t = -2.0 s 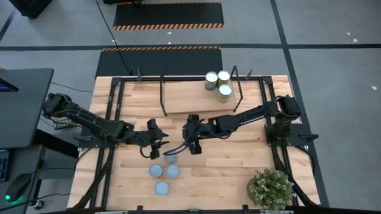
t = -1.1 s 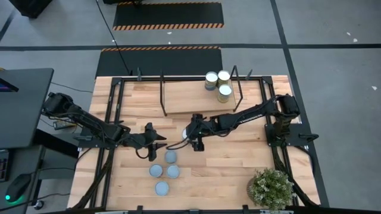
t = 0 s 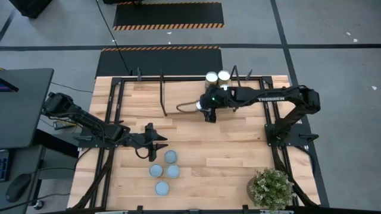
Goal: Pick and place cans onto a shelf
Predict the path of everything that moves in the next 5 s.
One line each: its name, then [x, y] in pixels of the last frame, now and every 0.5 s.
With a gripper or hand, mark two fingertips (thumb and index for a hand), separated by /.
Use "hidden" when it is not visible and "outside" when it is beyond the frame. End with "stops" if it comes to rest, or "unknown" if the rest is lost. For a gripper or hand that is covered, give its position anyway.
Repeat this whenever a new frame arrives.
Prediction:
large silver-topped can: [202, 108] [207, 97] [209, 96] [210, 95] [211, 93] [211, 93] hidden hidden [212, 93] stops
robot's left gripper: [167, 140]/[168, 145] [167, 140]/[168, 145] [167, 140]/[168, 145] [167, 140]/[168, 145] [168, 138]/[169, 143] [168, 138]/[169, 143] [168, 138]/[169, 143] [168, 138]/[169, 143] [167, 150]/[166, 156] [161, 166]/[158, 171] [158, 168]/[156, 174]
robot's right gripper: [201, 111]/[203, 98] [204, 99]/[207, 87] [206, 99]/[210, 86] [210, 96]/[215, 82] [200, 93]/[207, 79] [201, 91]/[209, 78] [205, 91]/[213, 79] [205, 91]/[213, 79] [197, 108]/[202, 93] [191, 135]/[193, 118] [182, 160]/[180, 143]

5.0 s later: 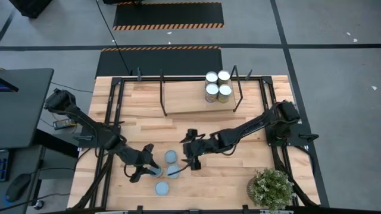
small can with green label: [173, 171] [173, 171] [173, 171] [173, 171] [173, 171] [172, 170] [177, 152] [188, 124] hidden hidden hidden
small grey-topped can: [171, 157] [171, 157] [171, 157] [171, 157] [171, 157] [171, 157] [170, 152] [169, 149] stops
robot's right gripper: [182, 160]/[180, 143] [177, 180]/[170, 164] [176, 182]/[168, 167] [177, 181]/[169, 166] [175, 178]/[168, 163] [174, 178]/[168, 164] [177, 162]/[173, 150] [187, 128]/[187, 116] [193, 108]/[196, 97] [193, 109]/[197, 97] [193, 106]/[196, 93]

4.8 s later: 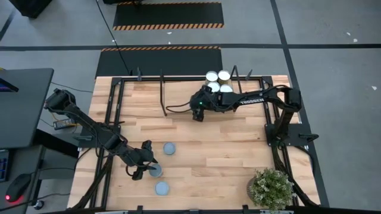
small can with red label: [156, 171] [156, 171] [156, 171] [156, 171] [156, 171] [156, 171] [156, 171] [156, 171] [174, 166] [189, 162] [190, 161]
robot's left gripper: [158, 163]/[156, 169] [158, 163]/[156, 169] [158, 163]/[156, 169] [158, 163]/[157, 169] [158, 163]/[157, 169] [158, 163]/[157, 169] [151, 166]/[150, 172] [143, 175]/[142, 181] [170, 164]/[169, 170] [181, 159]/[181, 165] [176, 157]/[175, 163]
robot's right gripper: [192, 108]/[196, 96] [195, 102]/[198, 89] [197, 105]/[196, 92] [199, 100]/[200, 88] [201, 93]/[203, 82] [197, 97]/[199, 85] [187, 132]/[185, 118] [187, 135]/[186, 121] [190, 134]/[190, 120] [194, 152]/[193, 137] [189, 168]/[186, 152]

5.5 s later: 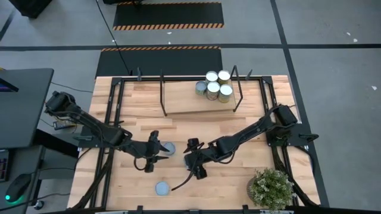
small can with red label: [190, 161] [192, 143] [195, 124] [198, 108] [200, 103] [202, 100] [201, 100] [201, 101] [202, 101] [202, 99] [201, 96]
robot's right gripper: [188, 170]/[185, 153] [191, 167]/[187, 152] [191, 146]/[190, 134] [196, 112]/[199, 101] [198, 106]/[204, 96] [199, 105]/[204, 94] [199, 106]/[203, 95] [199, 106]/[204, 93] [198, 110]/[200, 95] [204, 104]/[206, 91] [203, 102]/[205, 89]

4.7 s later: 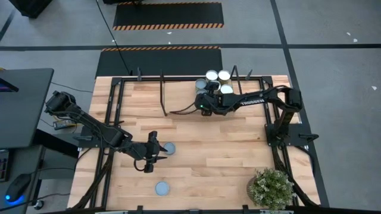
robot's right gripper: [203, 100]/[206, 87] [203, 103]/[205, 90] [222, 105]/[222, 92] [228, 97]/[229, 84] [230, 95]/[231, 82] [216, 96]/[220, 83] [210, 68]/[221, 61] [207, 64]/[218, 58] [207, 70]/[218, 65] [210, 73]/[221, 67] [214, 73]/[225, 68]

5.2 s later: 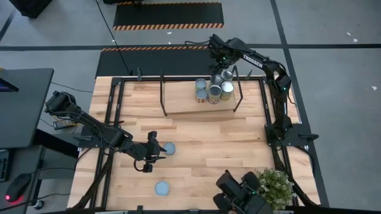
hand on the right: [231, 211]/[255, 189] [239, 203]/[263, 185] [241, 202]/[265, 186] [243, 201]/[266, 186] [239, 206]/[260, 193] [234, 211]/[253, 201] outside outside outside outside outside
robot's left gripper: [166, 151]/[166, 158] [166, 151]/[166, 157] [166, 151]/[166, 158] [166, 151]/[166, 158] [166, 151]/[166, 158] [166, 152]/[166, 158] [163, 154]/[162, 160] [159, 166]/[156, 171] [155, 175]/[152, 182] [159, 175]/[154, 188] [159, 191]/[156, 202]
robot's right gripper: [215, 72]/[225, 66] [225, 59]/[233, 49] [228, 66]/[236, 55] [228, 70]/[235, 59] [229, 72]/[235, 60] [221, 67]/[227, 55] [189, 98]/[192, 84] [182, 130]/[181, 116] [184, 141]/[183, 127] stops

